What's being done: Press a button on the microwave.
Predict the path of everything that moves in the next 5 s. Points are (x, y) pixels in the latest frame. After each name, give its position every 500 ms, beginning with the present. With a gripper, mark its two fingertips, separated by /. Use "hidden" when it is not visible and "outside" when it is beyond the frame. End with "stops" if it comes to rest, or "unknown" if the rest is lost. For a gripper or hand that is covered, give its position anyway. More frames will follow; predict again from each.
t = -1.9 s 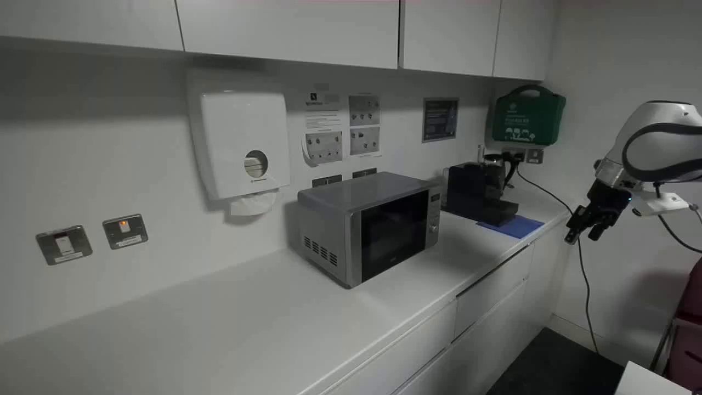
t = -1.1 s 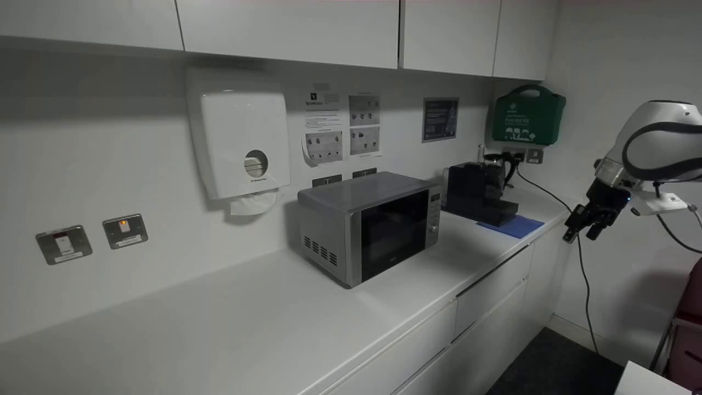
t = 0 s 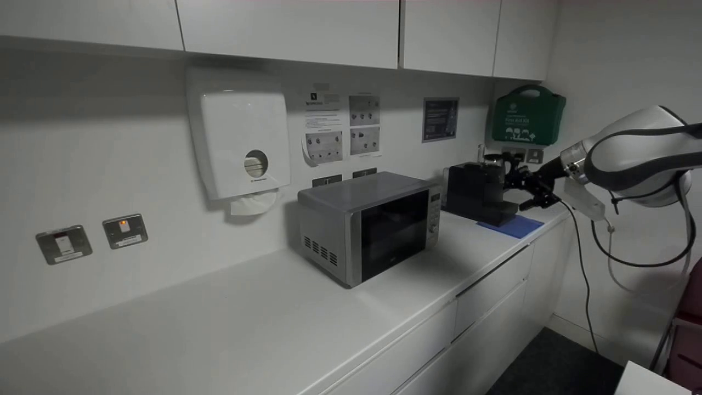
gripper: (519, 207)/(497, 193) (506, 204)/(485, 188) (506, 204)/(485, 187) (494, 200)/(477, 179) (488, 194)/(476, 171) (486, 185)/(476, 162) (486, 186)/(476, 162) (467, 200)/(456, 180) (459, 196)/(455, 189) (454, 200)/(454, 200) (446, 206)/(446, 206)

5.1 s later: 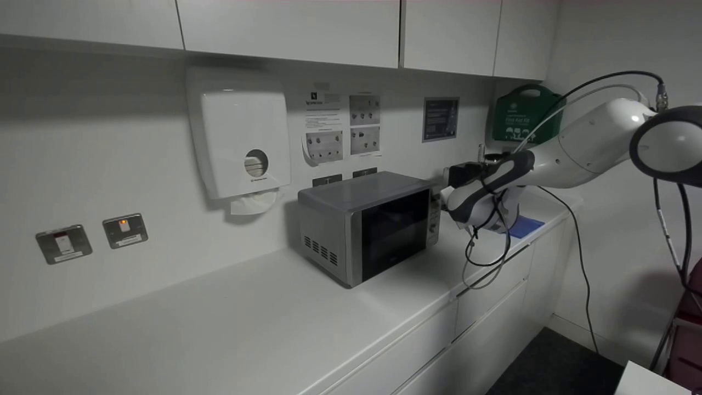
gripper: (445, 208)/(445, 208) (442, 203)/(442, 203) (436, 203)/(436, 203) (434, 200)/(434, 200) (455, 181)/(455, 181) (472, 180)/(472, 180) (460, 197)/(460, 197) (449, 210)/(449, 210) stops

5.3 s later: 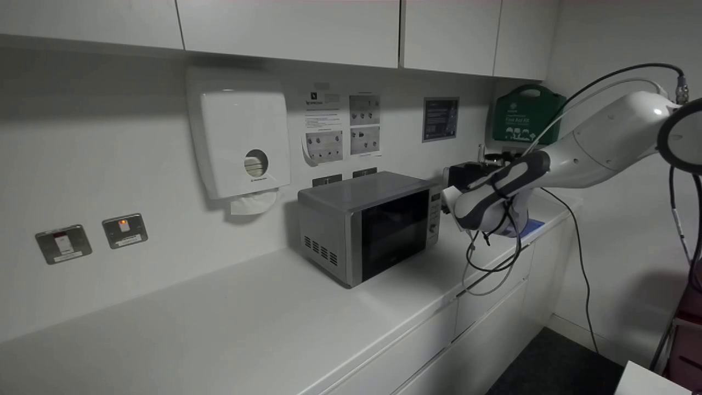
gripper: (445, 211)/(445, 211) (443, 204)/(443, 204) (442, 208)/(442, 208) (442, 211)/(442, 211) (441, 205)/(441, 205) (440, 205)/(440, 205) (440, 207)/(440, 207) (439, 207)/(439, 207) (439, 208)/(439, 208) (429, 216)/(429, 216) (456, 237)/(456, 237)

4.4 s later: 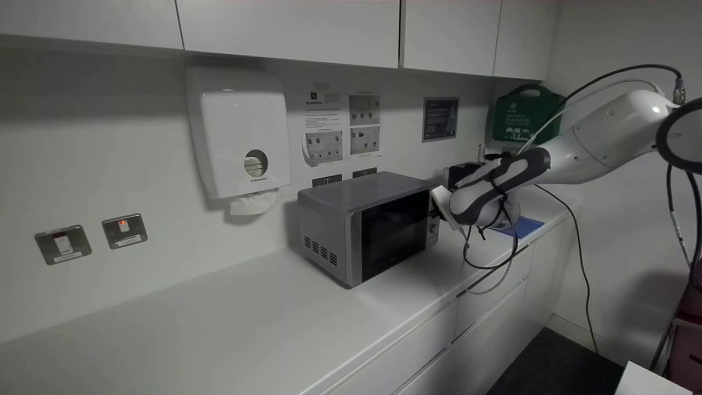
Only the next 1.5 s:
gripper: (431, 215)/(431, 215) (447, 232)/(447, 232) (481, 254)/(481, 254) (493, 249)/(485, 248)

